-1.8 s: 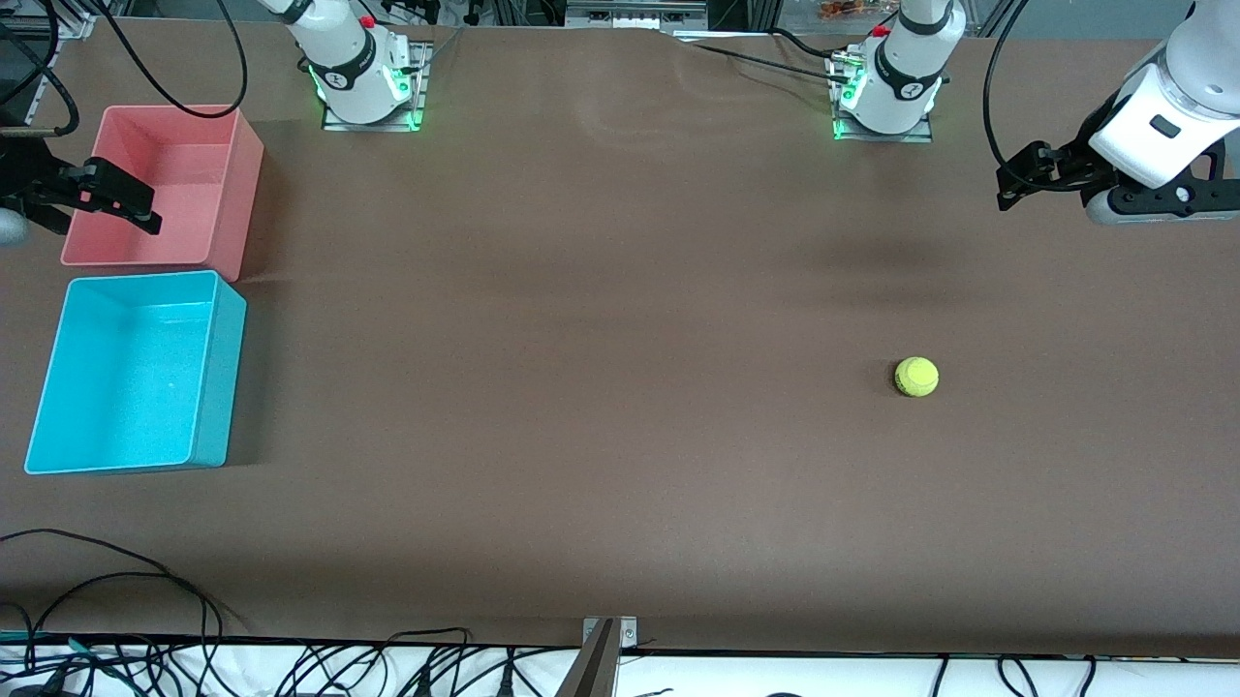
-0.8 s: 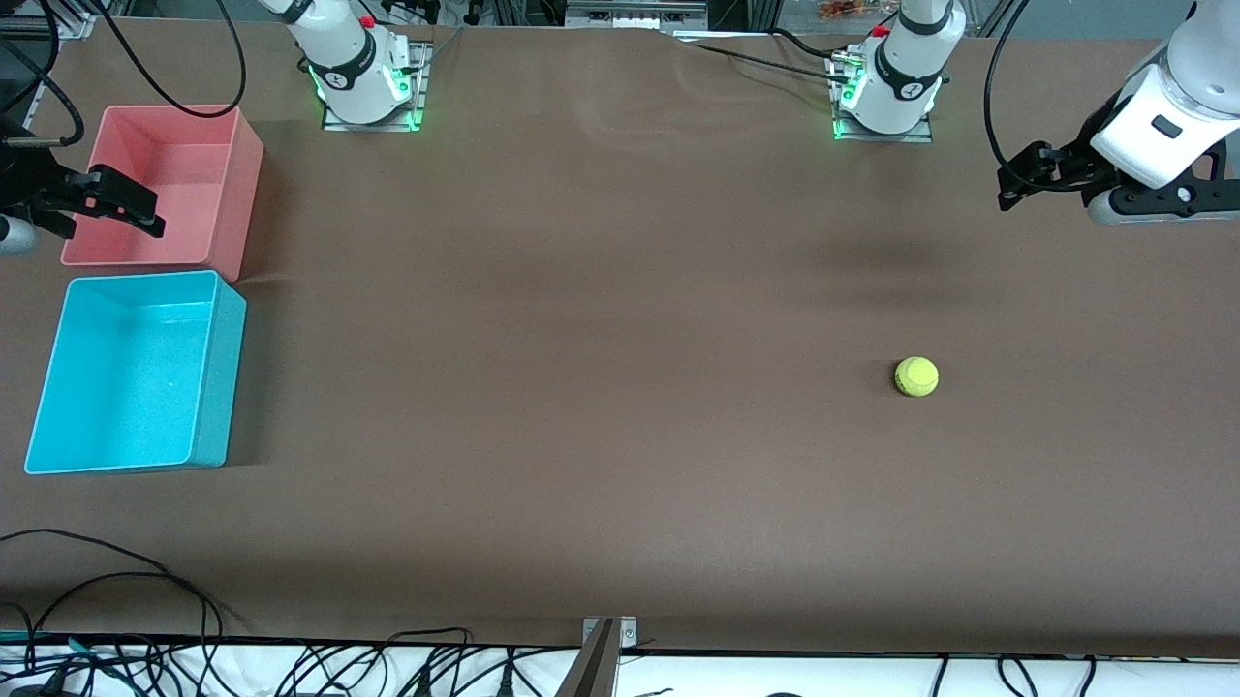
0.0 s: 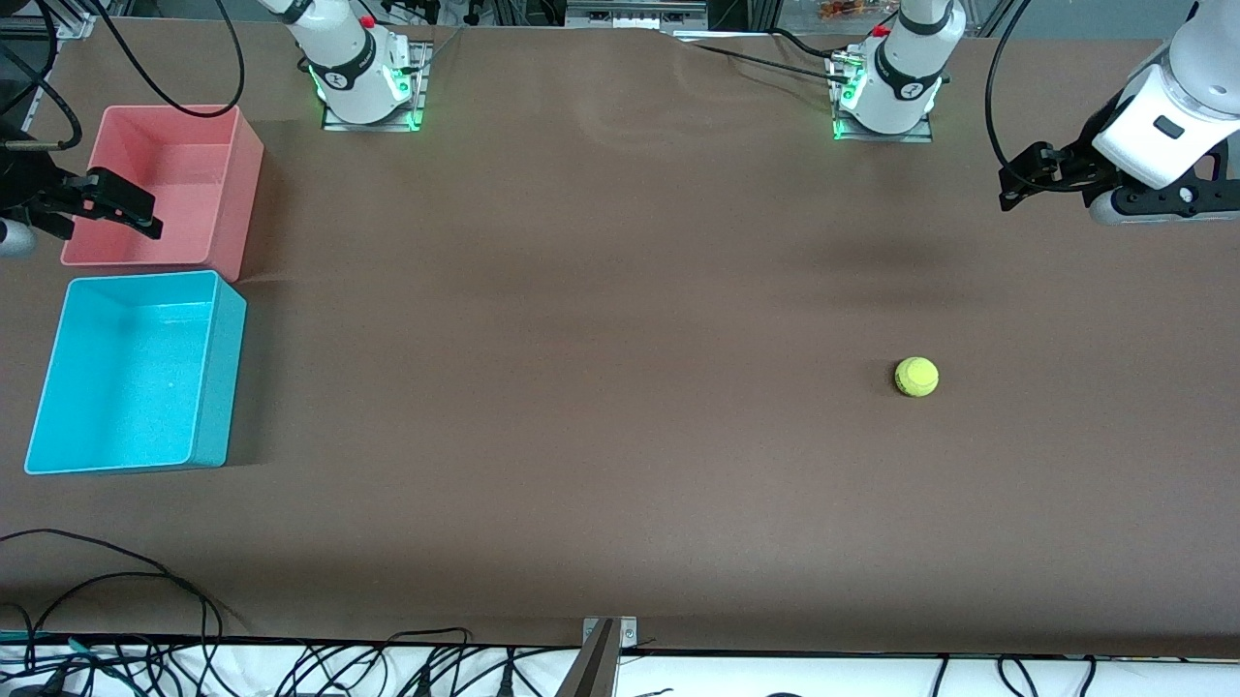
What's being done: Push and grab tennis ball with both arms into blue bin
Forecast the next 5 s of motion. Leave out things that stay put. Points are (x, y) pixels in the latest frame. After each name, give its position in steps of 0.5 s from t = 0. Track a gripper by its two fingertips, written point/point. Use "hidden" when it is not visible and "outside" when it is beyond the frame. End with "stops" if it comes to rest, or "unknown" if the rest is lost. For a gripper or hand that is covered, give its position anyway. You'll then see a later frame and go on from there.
robot's left gripper: (1006, 201)/(1082, 198) (1006, 201)/(1082, 198) (1006, 201)/(1082, 198) (1006, 201)/(1082, 199) (1006, 201)/(1082, 199) (1006, 201)/(1082, 199) (1006, 201)/(1082, 199) (1006, 201)/(1082, 199) (1005, 202)/(1081, 199) (994, 208)/(1069, 206) (1008, 232)/(1086, 229)

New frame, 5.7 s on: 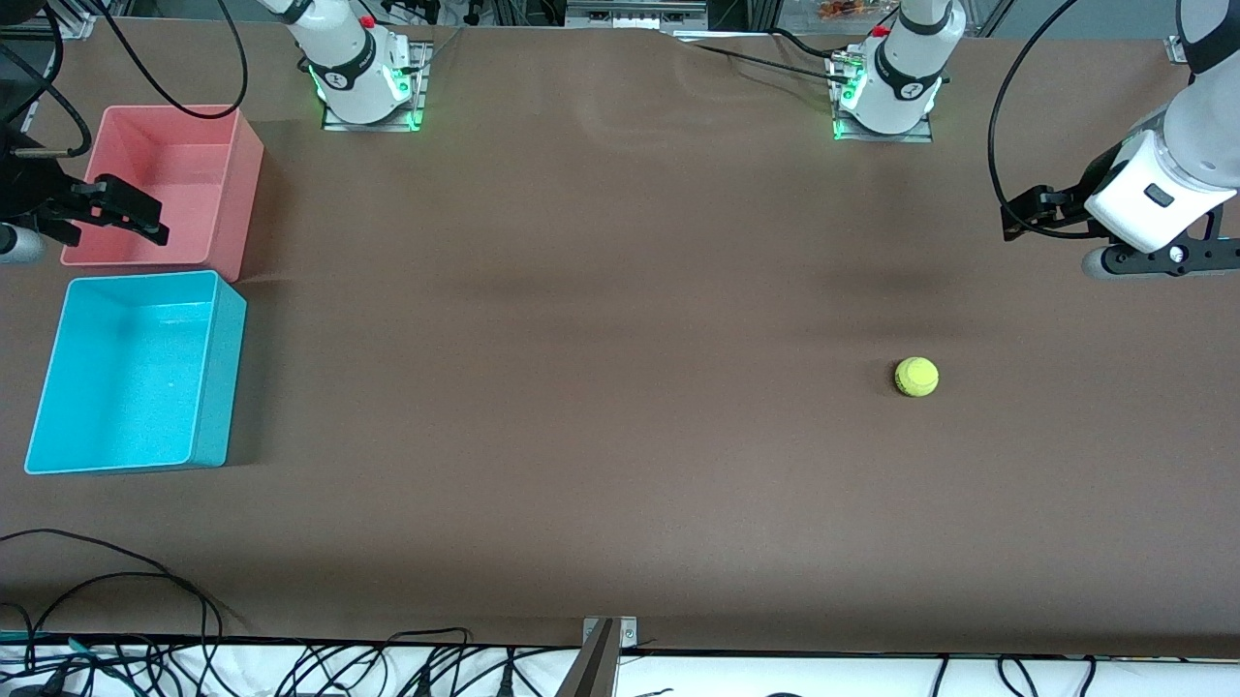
robot's left gripper: (1009, 230)/(1087, 227) (1000, 247)/(1073, 243) (977, 273)/(1044, 270) (953, 300)/(1015, 297) (938, 315)/(997, 312) (922, 323)/(976, 320) (928, 332)/(965, 332) (946, 333)/(946, 333) (963, 336)/(964, 337) (949, 343)/(949, 343) (946, 343)/(947, 343)

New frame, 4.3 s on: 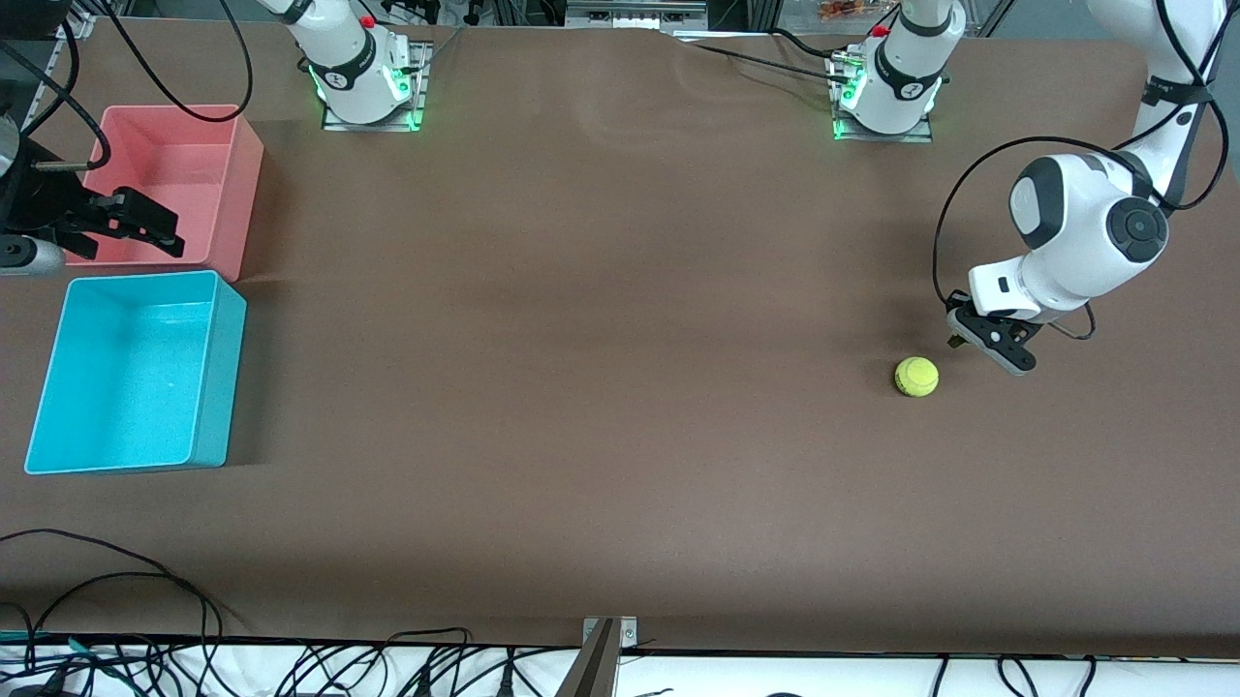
yellow tennis ball: (916, 376) (916, 376) (916, 376) (916, 376) (916, 376) (916, 376) (916, 376) (914, 377) (884, 383) (790, 407) (705, 428)
robot's left gripper: (954, 341)/(954, 341) (945, 343)/(945, 343) (961, 345)/(961, 346) (968, 364)/(968, 365) (957, 372)/(958, 373) (953, 376)/(953, 377) (946, 375)/(946, 376) (943, 373)/(943, 374) (896, 372)/(896, 373) (859, 377)/(859, 377) (875, 376)/(880, 384)
robot's right gripper: (97, 252)/(176, 250) (90, 252)/(169, 252) (92, 255)/(171, 254) (96, 256)/(174, 256) (96, 256)/(174, 256) (96, 256)/(174, 255) (110, 266)/(187, 264) (111, 271)/(188, 269) (100, 276)/(179, 275) (121, 292)/(199, 289) (132, 292)/(209, 287)

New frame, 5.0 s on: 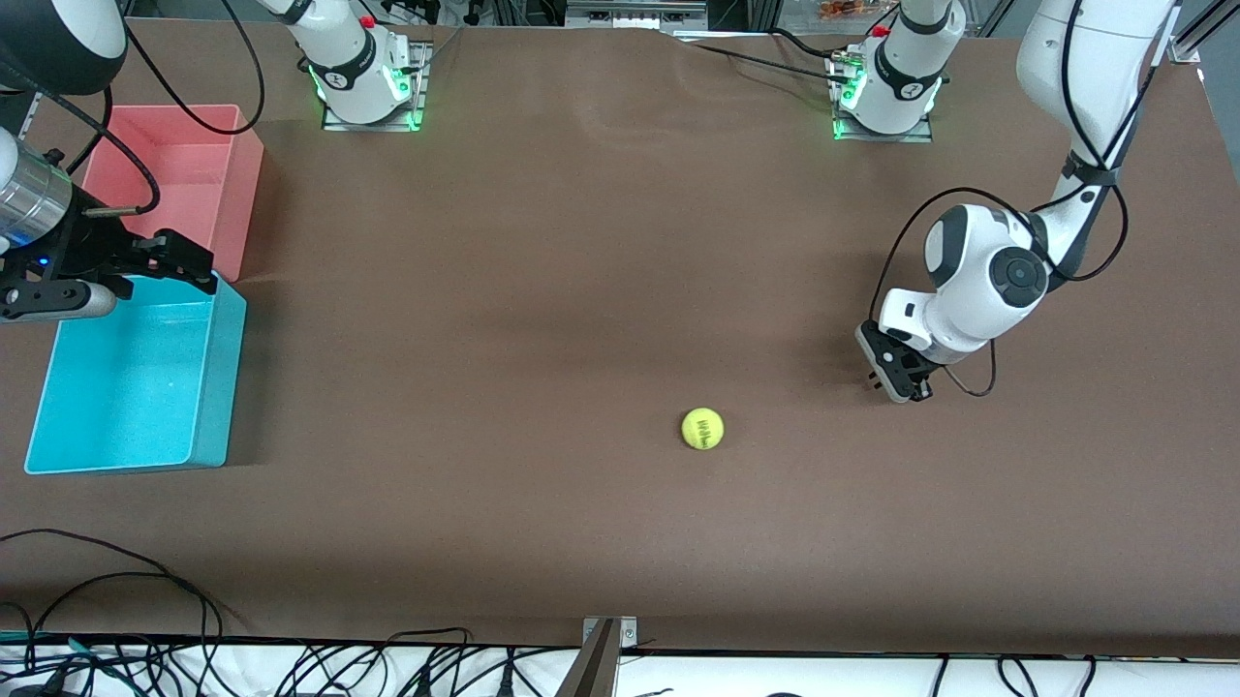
yellow tennis ball: (703, 428) (635, 443) (577, 455) (539, 459) (517, 463) stops
robot's left gripper: (876, 376)/(880, 384) (917, 370)/(929, 386) (939, 318)/(974, 354) (961, 292)/(1010, 335) (979, 291)/(1041, 326) (999, 278)/(1067, 303) (1008, 260)/(1079, 282) (991, 243)/(1064, 262) (1008, 217)/(1084, 236) (1018, 200)/(1097, 214) (1018, 198)/(1097, 212)
robot's right gripper: (133, 292)/(209, 287) (93, 289)/(169, 289) (103, 293)/(178, 292) (167, 335)/(239, 327) (220, 340)/(289, 325) (300, 373)/(364, 353) (354, 407)/(413, 384) (431, 443)/(487, 415) (460, 504)/(515, 476) (474, 505)/(525, 478) (480, 494)/(529, 469)

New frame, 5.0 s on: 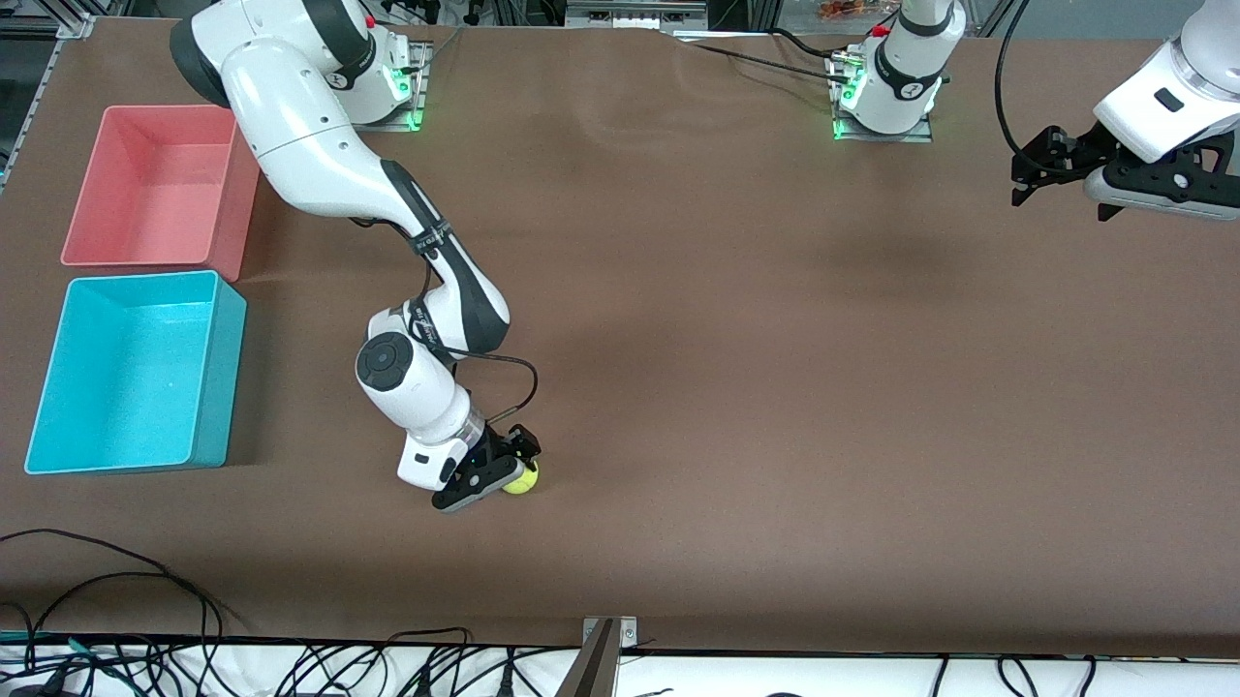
yellow tennis ball: (517, 472) (519, 471) (516, 474) (518, 476) (510, 475) (437, 444) (334, 398) (205, 341) (137, 325) (157, 323) (172, 326)
robot's right gripper: (481, 494)/(529, 469) (485, 490)/(534, 465) (493, 489)/(540, 465) (502, 487)/(536, 470) (497, 491)/(531, 473) (422, 455)/(460, 439) (308, 406)/(346, 386) (181, 356)/(218, 334) (119, 340)/(156, 318) (141, 337)/(175, 317) (161, 341)/(193, 322)

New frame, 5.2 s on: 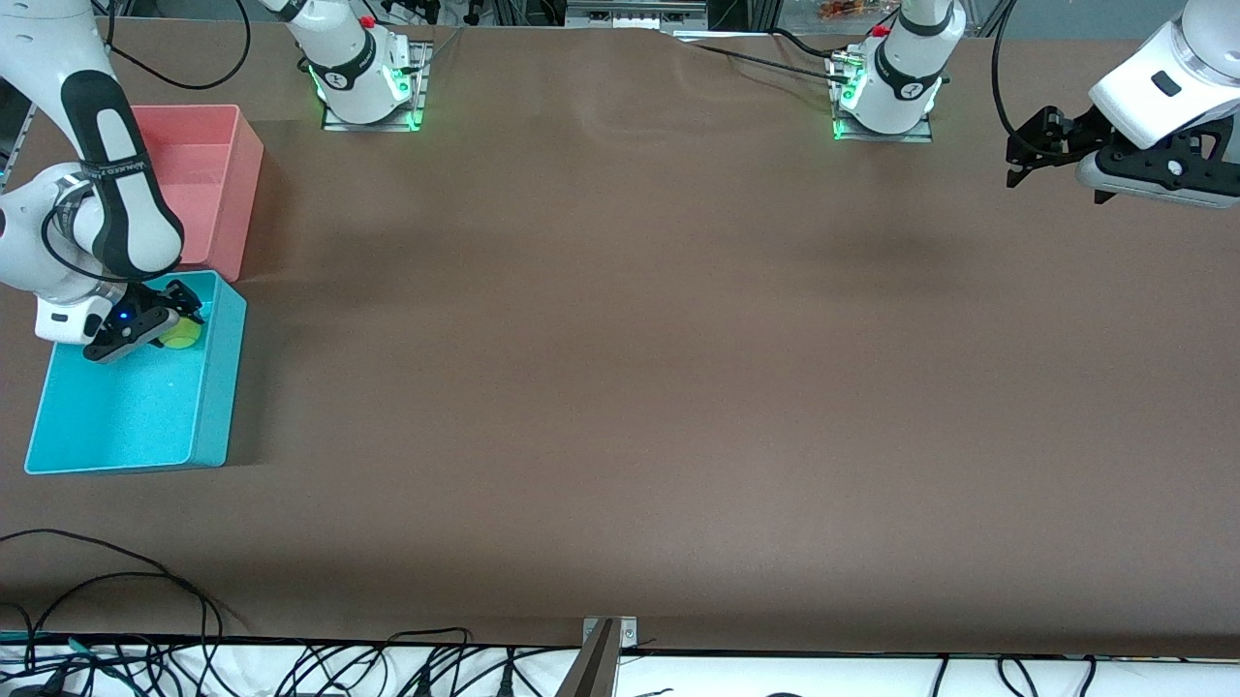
robot's right gripper: (160, 342)/(197, 321) (139, 345)/(187, 314) (106, 353)/(161, 318) (128, 344)/(188, 313) (113, 315)/(181, 286) (80, 273)/(158, 259) (59, 251)/(139, 245) (43, 238)/(124, 235) (30, 241)/(113, 238) (36, 248)/(118, 246) (43, 254)/(124, 252)

